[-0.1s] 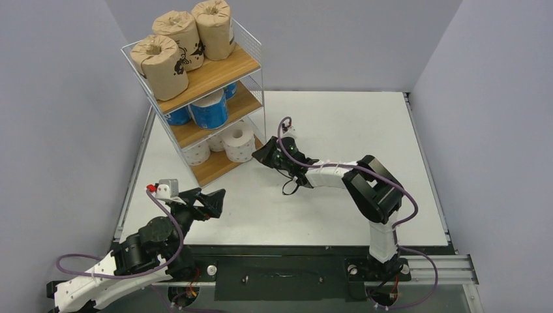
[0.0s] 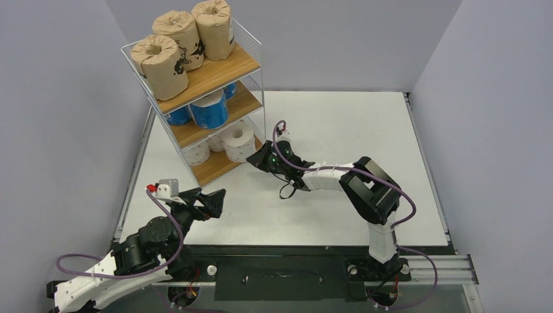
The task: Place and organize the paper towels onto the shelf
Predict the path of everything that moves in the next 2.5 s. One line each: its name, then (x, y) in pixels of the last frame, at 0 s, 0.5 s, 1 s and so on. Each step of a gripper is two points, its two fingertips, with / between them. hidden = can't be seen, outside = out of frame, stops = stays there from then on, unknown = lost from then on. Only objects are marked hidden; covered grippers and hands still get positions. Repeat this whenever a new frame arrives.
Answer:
robot's left gripper: (202, 189)/(224, 189) (203, 189)/(225, 190) (203, 188)/(225, 189) (204, 189)/(230, 187) (211, 191)/(237, 186) (220, 191)/(245, 184)
robot's right gripper: (247, 158)/(247, 158) (247, 151)/(247, 151) (251, 144)/(251, 144) (268, 155)/(276, 158) (304, 169)/(316, 172) (334, 170)/(349, 178)

